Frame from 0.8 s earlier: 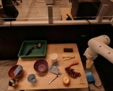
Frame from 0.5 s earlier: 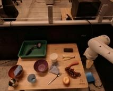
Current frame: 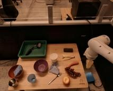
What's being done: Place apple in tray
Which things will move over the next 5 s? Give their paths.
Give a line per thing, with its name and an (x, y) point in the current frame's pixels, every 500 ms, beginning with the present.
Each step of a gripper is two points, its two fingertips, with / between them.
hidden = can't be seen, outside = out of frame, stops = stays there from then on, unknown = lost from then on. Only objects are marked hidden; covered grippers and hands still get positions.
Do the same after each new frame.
robot's right gripper: (87, 67)/(83, 54) (87, 67)/(83, 54) (86, 68)/(83, 55) (85, 70)/(81, 57) (83, 73)/(78, 59) (81, 76)/(75, 62) (78, 78)/(71, 64) (75, 80)/(69, 67) (74, 82)/(68, 69) (73, 83)/(67, 70) (73, 84)/(66, 71)

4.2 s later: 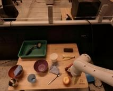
robot's right gripper: (74, 83)/(67, 69) (73, 84)/(67, 70) (73, 84)/(66, 71) (72, 85)/(65, 72) (72, 85)/(65, 72) (71, 85)/(64, 73) (71, 85)/(64, 73) (71, 86)/(64, 73) (70, 85)/(64, 74) (69, 83)/(65, 76) (68, 78)/(67, 77)

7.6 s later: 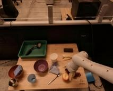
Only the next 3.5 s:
yellow-red apple: (66, 77) (66, 77) (66, 77) (66, 77) (66, 76) (66, 72) (60, 64) (55, 58)
robot's right gripper: (69, 79)/(62, 67) (69, 82)/(62, 69) (68, 80)/(62, 70) (66, 77)/(63, 73) (66, 76)/(64, 73) (66, 72)/(63, 68) (61, 65)/(58, 62) (53, 57)/(49, 53)

